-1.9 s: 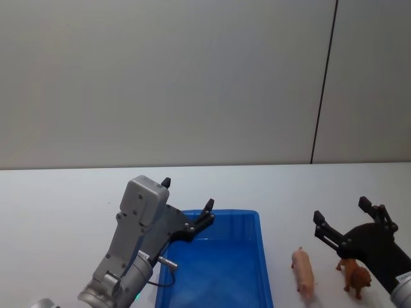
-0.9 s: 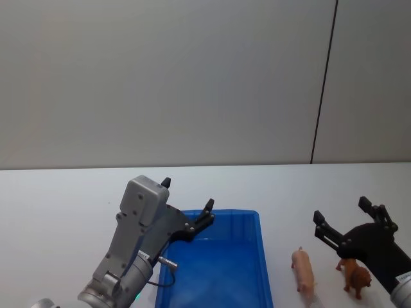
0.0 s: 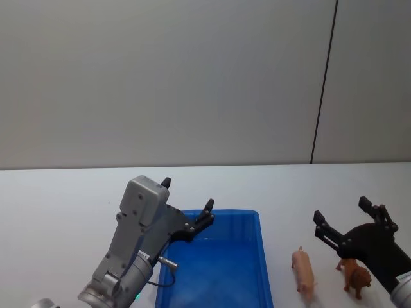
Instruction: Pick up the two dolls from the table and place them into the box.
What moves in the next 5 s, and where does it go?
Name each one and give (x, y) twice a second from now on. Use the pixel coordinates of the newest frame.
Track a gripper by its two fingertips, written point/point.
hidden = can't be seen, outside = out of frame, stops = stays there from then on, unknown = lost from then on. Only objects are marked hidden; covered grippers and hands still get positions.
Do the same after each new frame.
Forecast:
brown toy lion: (354, 274) (354, 274) (354, 274) (354, 274) (354, 273) (354, 272) (345, 250) (325, 225) (279, 219) (232, 276) (215, 293)
robot's right gripper: (317, 216)/(360, 202) (323, 220)/(365, 207) (331, 231)/(373, 220) (340, 252)/(382, 242) (341, 269)/(380, 259) (341, 275)/(362, 270) (341, 259)/(358, 254) (316, 231)/(333, 224) (269, 225)/(285, 216) (226, 236)/(246, 221) (223, 242)/(255, 220)

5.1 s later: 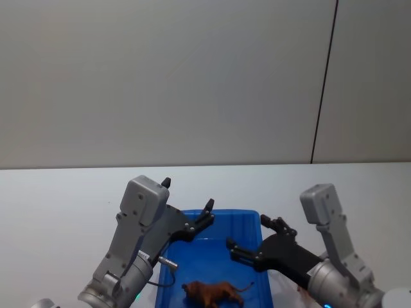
pink toy pig: (303, 274) (303, 274) (303, 274) (303, 274) (303, 274) (300, 273) (301, 264) (292, 238) (261, 225) (215, 258) (209, 259)
robot's right gripper: (227, 242)/(260, 220) (254, 242)/(292, 223) (286, 253)/(327, 238) (295, 268)/(336, 254) (284, 274)/(321, 261) (288, 284)/(308, 277) (296, 280)/(310, 276) (288, 251)/(302, 245) (260, 229)/(273, 221) (220, 228)/(243, 213) (219, 228)/(252, 208)

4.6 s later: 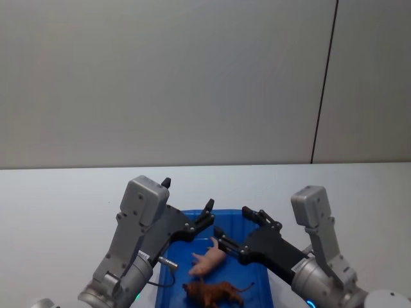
robot's left gripper: (167, 179)/(208, 199) (167, 179)/(208, 199) (167, 179)/(208, 199) (167, 179)/(208, 199) (154, 183)/(196, 202) (123, 197)/(165, 215) (100, 221)/(140, 240) (94, 246)/(132, 265) (97, 263)/(134, 282) (102, 278)/(128, 291) (103, 290)/(114, 295)
robot's right gripper: (216, 229)/(241, 212) (222, 227)/(256, 207) (258, 224)/(296, 209) (288, 228)/(329, 216) (297, 229)/(340, 219) (300, 229)/(343, 219) stops

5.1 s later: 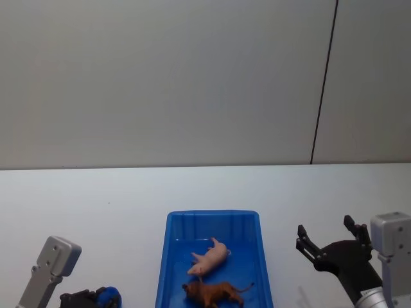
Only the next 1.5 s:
round blue toy: (108, 300) (128, 273) (148, 247) (161, 231)
robot's left gripper: (103, 290)/(113, 295) (107, 275)/(115, 279) (135, 236)/(141, 239) (175, 211)/(183, 218)

